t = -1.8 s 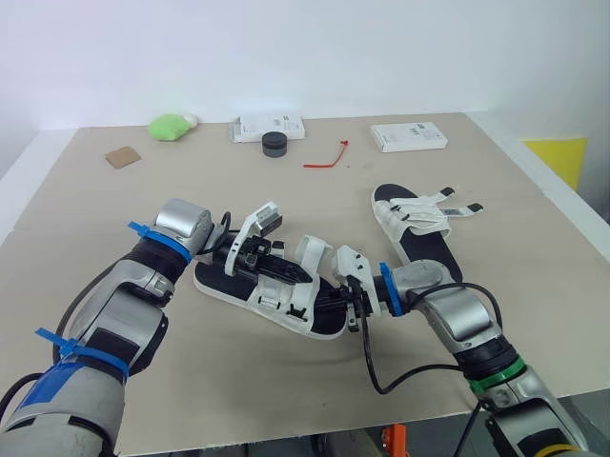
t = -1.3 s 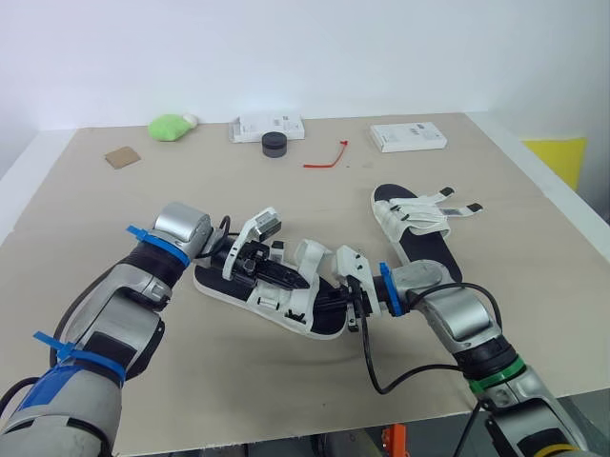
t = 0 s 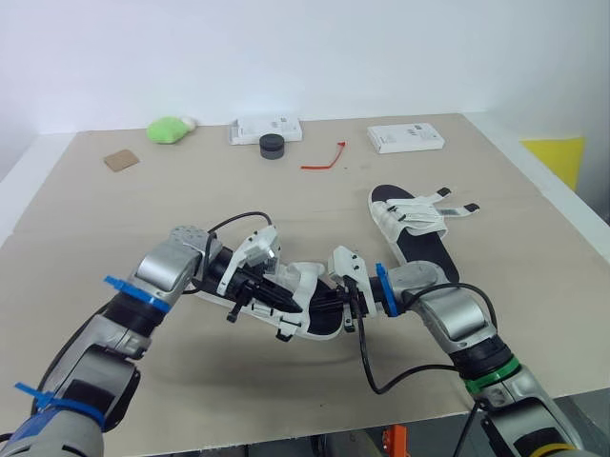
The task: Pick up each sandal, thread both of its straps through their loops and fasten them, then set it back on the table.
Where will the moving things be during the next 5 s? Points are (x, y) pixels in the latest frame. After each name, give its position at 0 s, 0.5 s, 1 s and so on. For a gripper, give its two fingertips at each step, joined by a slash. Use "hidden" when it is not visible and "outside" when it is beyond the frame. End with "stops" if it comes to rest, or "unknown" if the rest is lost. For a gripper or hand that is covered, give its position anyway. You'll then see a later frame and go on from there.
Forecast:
left gripper: (302, 308)/(301, 311) (298, 305)/(292, 328) (293, 305)/(283, 345) (287, 319)/(279, 363) (281, 333)/(275, 380) (283, 332)/(281, 375) (289, 328)/(288, 363) (293, 341)/(292, 345) (292, 337)/(291, 341) (310, 285)/(313, 283) (309, 264)/(315, 259)

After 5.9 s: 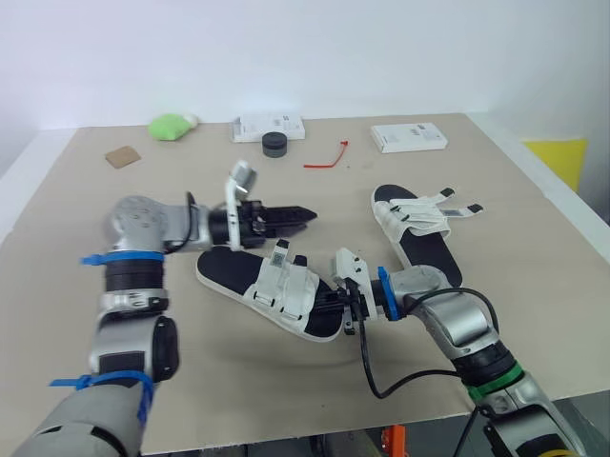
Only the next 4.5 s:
white sandal with black insole: (270, 290) (276, 288) (292, 280) (291, 277) (293, 274) (254, 249) (201, 227) (180, 231) (187, 231) (189, 228)
left gripper: (307, 227)/(317, 215) (255, 245)/(261, 268) (261, 280)/(261, 308) (277, 284)/(285, 311) (294, 286)/(297, 296) (267, 253)/(270, 257) (223, 220)/(228, 224) (195, 214)/(225, 221) (194, 221)/(235, 234) (194, 266)/(217, 298)
right gripper: (300, 302)/(301, 308) (311, 297)/(312, 304) (357, 279)/(357, 285) (411, 277)/(411, 281) (412, 276)/(412, 279) (399, 268)/(398, 272) (381, 251)/(380, 255) (373, 236)/(372, 240) stops

